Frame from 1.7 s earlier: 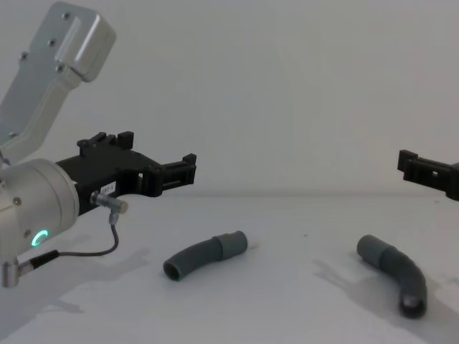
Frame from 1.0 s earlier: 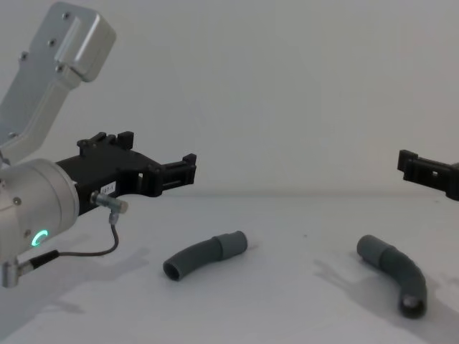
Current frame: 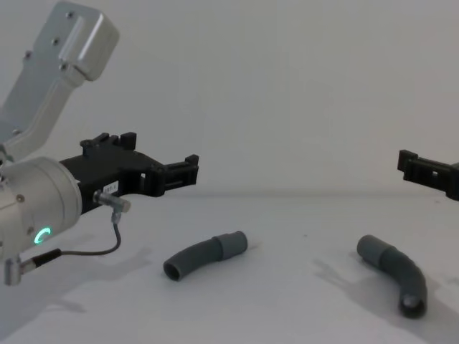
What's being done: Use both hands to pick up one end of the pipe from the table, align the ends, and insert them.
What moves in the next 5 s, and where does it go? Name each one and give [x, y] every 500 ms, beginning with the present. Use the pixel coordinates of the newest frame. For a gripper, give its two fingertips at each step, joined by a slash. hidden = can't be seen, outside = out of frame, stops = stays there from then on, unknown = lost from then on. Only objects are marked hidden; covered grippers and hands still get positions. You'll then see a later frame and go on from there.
left gripper: [194, 170]/[130, 142] [204, 190]/[150, 162] [215, 210]/[170, 181] [224, 223]/[183, 196] [233, 233]/[192, 206] [236, 245]/[197, 219] [241, 253]/[202, 227] [245, 254]/[209, 233] [240, 251]/[219, 238] [238, 249]/[223, 239] [238, 249]/[223, 239]
right gripper: [403, 162]/[458, 143] [403, 162]/[458, 143] [403, 162]/[458, 143] [403, 162]/[458, 143] [403, 162]/[458, 143] [403, 162]/[458, 143] [403, 162]/[458, 143] [403, 162]/[458, 143] [403, 162]/[458, 143] [402, 163]/[458, 144] [392, 201]/[451, 179]

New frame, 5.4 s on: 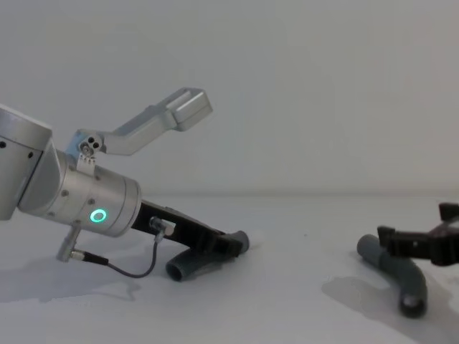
gray hose with white connector: [211, 254] [211, 254] [211, 254] [211, 254] [211, 254] [211, 254] [211, 254] [211, 250] [210, 230] [209, 211] [211, 195]
gray hose with wide socket: [399, 270] [399, 270] [399, 270] [399, 270] [399, 270] [402, 270] [406, 269] [410, 264] [413, 239] [417, 215] [418, 198]
left gripper: [238, 249]/[223, 239] [238, 249]/[223, 239] [238, 249]/[223, 239] [238, 249]/[223, 239] [238, 249]/[223, 239] [238, 249]/[223, 239] [238, 249]/[223, 239] [238, 245]/[223, 236] [237, 228]/[223, 216] [236, 211]/[224, 197] [239, 197]/[229, 181]
right gripper: [382, 238]/[444, 213] [375, 262]/[434, 236] [372, 267]/[431, 244] [374, 271]/[429, 249] [375, 274]/[427, 254] [382, 273]/[423, 256] [388, 272]/[419, 258] [394, 266]/[416, 255] [397, 241]/[420, 231] [401, 217]/[424, 206] [402, 201]/[425, 190]

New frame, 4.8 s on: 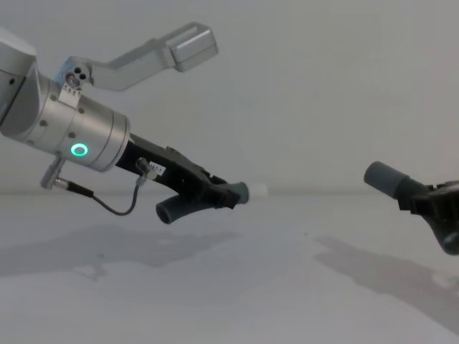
gray hose with white connector: [208, 199] [217, 188] [235, 179] [252, 175] [263, 173] [271, 173] [270, 176] [272, 179] [275, 177] [274, 176] [268, 176]
gray hose with wide socket: [419, 200] [417, 196] [416, 200] [413, 203] [410, 204] [407, 206] [408, 209] [407, 204] stops
left gripper: [236, 201]/[224, 186] [245, 191]/[236, 174] [262, 183]/[255, 164] [278, 179]/[273, 159] [290, 177]/[285, 157] [296, 177]/[292, 156] [296, 180]/[291, 160] [297, 182]/[292, 162] [300, 181]/[295, 161] [300, 179]/[294, 159] [294, 179]/[289, 159]
right gripper: [402, 202]/[426, 192] [402, 200]/[424, 186] [400, 206]/[423, 191] [395, 211]/[418, 194] [392, 211]/[415, 195] [389, 214]/[412, 197] [389, 217]/[412, 200] [388, 212]/[411, 195] [386, 211]/[409, 194] stops

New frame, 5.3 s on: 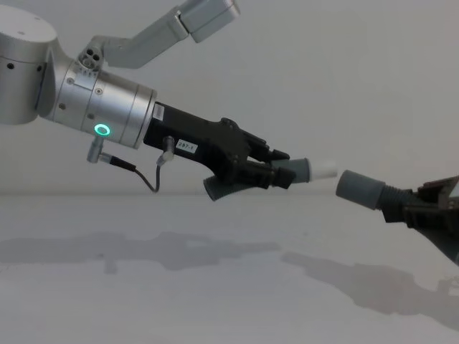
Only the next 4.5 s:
gray hose with white connector: [266, 176] [268, 174] [271, 173] [274, 172] [276, 173] [278, 173] [282, 173] [286, 174] stops
gray hose with wide socket: [405, 206] [404, 205] [403, 203] [403, 199] [405, 192] [408, 188] [411, 188] [413, 189] stops
left gripper: [292, 179]/[287, 159] [294, 177]/[289, 158] [297, 176]/[292, 156] [300, 175]/[295, 156] [302, 176]/[297, 157] [304, 176]/[300, 156] [309, 175]/[306, 155] [315, 176]/[313, 154] [317, 176]/[315, 154] [318, 176]/[317, 154]
right gripper: [386, 213]/[408, 196] [384, 210]/[407, 194] [383, 207]/[406, 192] [383, 202]/[406, 187] [384, 195]/[407, 181] [387, 192]/[409, 176] stops

